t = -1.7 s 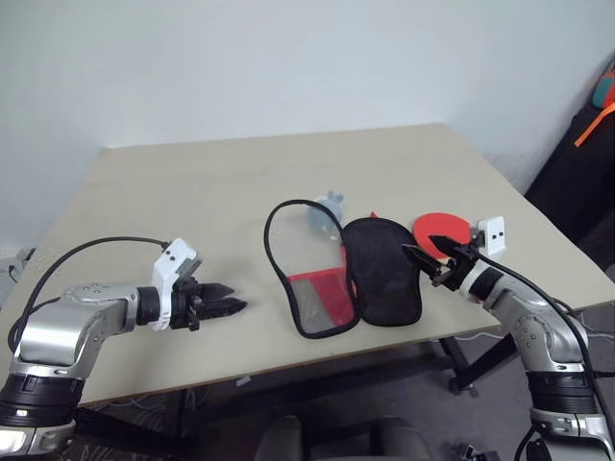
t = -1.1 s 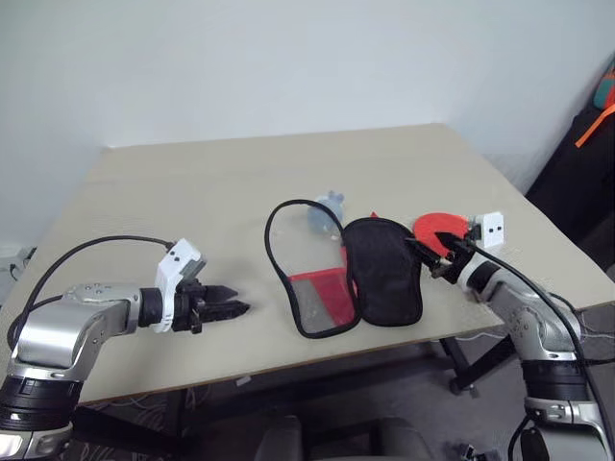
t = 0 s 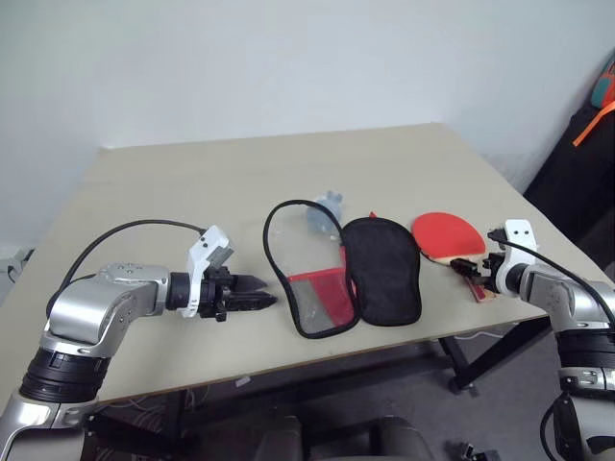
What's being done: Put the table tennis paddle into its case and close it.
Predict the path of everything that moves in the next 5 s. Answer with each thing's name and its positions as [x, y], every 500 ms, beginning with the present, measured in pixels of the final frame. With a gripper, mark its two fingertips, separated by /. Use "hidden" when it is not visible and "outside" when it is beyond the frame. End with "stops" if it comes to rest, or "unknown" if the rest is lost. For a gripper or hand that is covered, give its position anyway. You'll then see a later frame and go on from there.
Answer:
red table tennis paddle: [453, 248] [449, 242] [446, 235] [423, 232] [400, 243] [386, 251] [385, 255] stops
left gripper: [268, 284]/[278, 300] [277, 288]/[285, 304] [285, 291]/[293, 309] [289, 289]/[296, 305] [291, 288]/[298, 303] [294, 286]/[302, 301] [294, 288]/[302, 303] [294, 289]/[302, 305] [279, 272]/[286, 284] [263, 257]/[268, 261] [296, 270]/[299, 275]
right gripper: [450, 262]/[472, 262] [449, 262]/[467, 260] [449, 261]/[461, 258] [426, 256]/[438, 253] [402, 265]/[414, 261] [387, 272]/[399, 268] [381, 277]/[396, 272] [374, 281]/[393, 277] [383, 245]/[412, 250] [410, 194]/[441, 208] [427, 182]/[457, 198]

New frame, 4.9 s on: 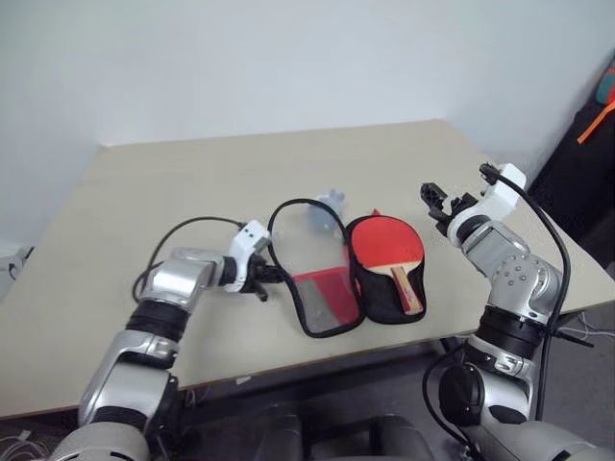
red table tennis paddle: [388, 256] [388, 256] [388, 256] [389, 256] [391, 257] [391, 257] [393, 256] [395, 257] [398, 260] [392, 274] [391, 289]
red and black paddle case: [346, 268] [368, 266] [386, 265] [388, 265] [390, 264] [390, 266] [393, 265] [397, 266] [400, 269] [393, 284] [392, 300]
blue plush zipper charm: [326, 213] [326, 213] [327, 212] [328, 212] [328, 212] [328, 212] [328, 212] [328, 213] [327, 218] [326, 229] [326, 239]
left gripper: [287, 272]/[290, 277] [330, 262]/[334, 267] [364, 259]/[368, 264] [367, 274]/[370, 279] [377, 269]/[380, 274] [362, 266]/[364, 271] [382, 268]/[384, 272] [383, 271]/[386, 276] [380, 275]/[381, 283] [370, 295]/[371, 303] [368, 313]/[369, 320]
right gripper: [425, 184]/[455, 200] [438, 172]/[468, 191] [445, 164]/[476, 186] [430, 179]/[459, 199] [426, 191]/[454, 210] [427, 196]/[453, 215] [426, 199]/[453, 217] [426, 200]/[452, 219] [425, 200]/[451, 219] [424, 200]/[450, 219] [420, 202]/[446, 220]

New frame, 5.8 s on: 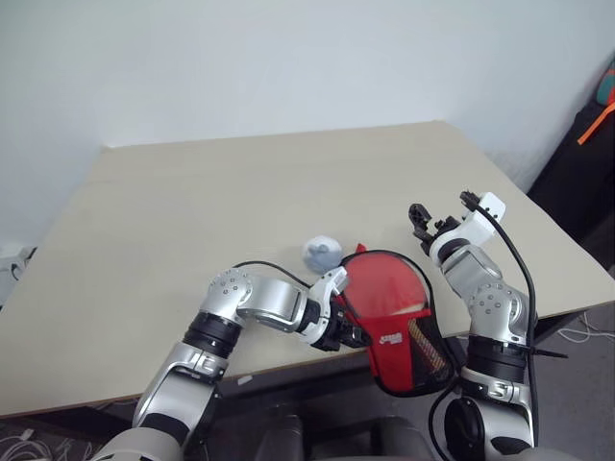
blue plush zipper charm: [322, 255] [321, 256] [320, 256] [319, 255] [322, 255] [325, 257] [324, 260] [325, 261] [327, 250] [324, 226] [351, 214]
left gripper: [369, 335]/[370, 343] [373, 335]/[374, 344] [359, 317]/[360, 325] [322, 267]/[323, 273] [315, 240]/[317, 245] [328, 243]/[330, 247] [330, 253]/[331, 259] [329, 255]/[328, 261] [329, 241]/[326, 250] [326, 216]/[323, 225] [356, 206]/[353, 216]
right gripper: [413, 205]/[439, 222] [411, 207]/[437, 224] [399, 215]/[428, 229] [379, 239]/[403, 242] [366, 265]/[386, 253] [364, 275]/[383, 256] [365, 275]/[383, 257] [367, 275]/[380, 256] [368, 277]/[376, 257] [367, 278]/[375, 258] [366, 282]/[374, 263]

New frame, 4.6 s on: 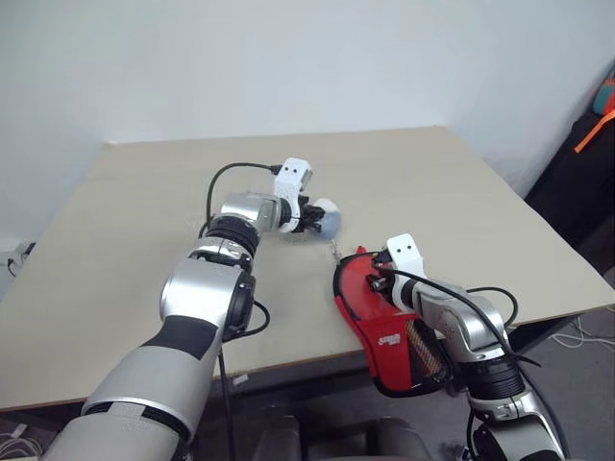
blue plush zipper charm: [323, 220] [358, 212] [394, 224] [404, 229] [405, 251] [398, 237] [398, 237] [398, 237] [398, 239] [401, 240] [421, 247]
left gripper: [325, 210]/[322, 220] [363, 206]/[360, 215] [400, 218]/[397, 226] [410, 223]/[407, 230] [433, 239]/[434, 245] [366, 172]/[367, 178] [350, 224]/[361, 236] [376, 279]/[386, 302] [384, 282]/[395, 305] [381, 278]/[391, 301] [384, 277]/[395, 300]
right gripper: [367, 279]/[375, 258] [366, 283]/[374, 264] [366, 286]/[373, 267] [366, 287]/[373, 268] [343, 298]/[360, 284] [347, 295]/[367, 280] [373, 238]/[402, 231] [380, 222]/[406, 223] [378, 230]/[405, 227] [386, 241]/[400, 232] [409, 250]/[420, 240]

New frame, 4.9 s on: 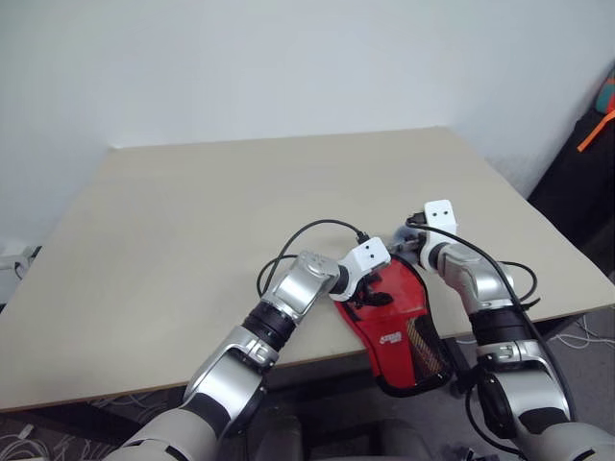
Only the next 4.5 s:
red table tennis paddle: [390, 308] [406, 311] [414, 313] [422, 322] [431, 331] [432, 332] [432, 331] [426, 328] [420, 324] [416, 323]
red and black paddle case: [392, 321] [406, 325] [414, 327] [423, 336] [432, 345] [433, 346] [433, 346] [427, 342] [421, 338] [417, 336]
blue plush zipper charm: [411, 244] [458, 261] [493, 292] [506, 330] [519, 368] [521, 444] [524, 449] [515, 434] [503, 416] [479, 405]
left gripper: [382, 278]/[393, 301] [391, 276]/[403, 297] [396, 272]/[407, 292] [402, 272]/[414, 293] [409, 273]/[420, 295] [408, 272]/[419, 294] [406, 272]/[417, 294] [400, 269]/[411, 291] [393, 266]/[404, 288] [389, 264]/[400, 285]
right gripper: [399, 247]/[410, 237] [450, 265]/[458, 250] [487, 305]/[493, 284] [505, 343]/[511, 324] [523, 381]/[530, 365] [519, 451]/[530, 433] [526, 459]/[542, 441] [522, 416]/[542, 395] [514, 360]/[540, 336] [506, 311]/[536, 289]

